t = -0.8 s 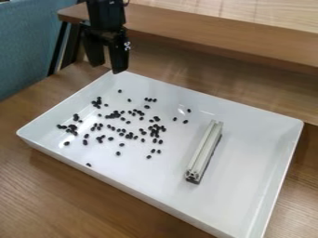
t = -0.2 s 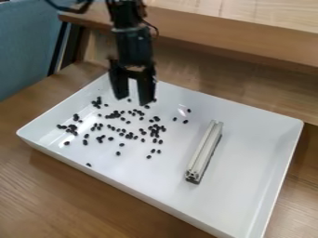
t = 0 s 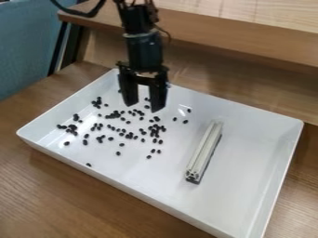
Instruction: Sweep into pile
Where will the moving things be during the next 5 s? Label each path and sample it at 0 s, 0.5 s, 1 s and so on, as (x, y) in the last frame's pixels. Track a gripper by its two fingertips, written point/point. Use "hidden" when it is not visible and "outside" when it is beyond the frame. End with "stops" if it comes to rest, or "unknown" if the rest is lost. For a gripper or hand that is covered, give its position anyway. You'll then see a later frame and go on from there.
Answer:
silver aluminum bar: (204, 152) (204, 152) (204, 152) (204, 152) (204, 152) (203, 151) (184, 150) (159, 150) (144, 137) (123, 123) (111, 115)
black beans: (119, 125) (119, 125) (119, 125) (119, 125) (119, 125) (119, 125) (119, 125) (118, 125) (116, 122) (109, 117) (103, 113)
black robot gripper: (131, 105)/(157, 111) (153, 126)/(183, 130) (177, 137)/(211, 142) (184, 143)/(218, 151) (186, 151)/(220, 162) (189, 158)/(212, 167) (170, 157)/(187, 166) (145, 154)/(161, 164) (132, 141)/(143, 151) (111, 126)/(121, 136) (99, 117)/(110, 126)

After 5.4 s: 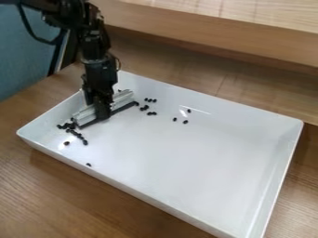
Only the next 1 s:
black robot gripper: (92, 110)/(104, 119) (94, 101)/(109, 109) (95, 96)/(112, 103)

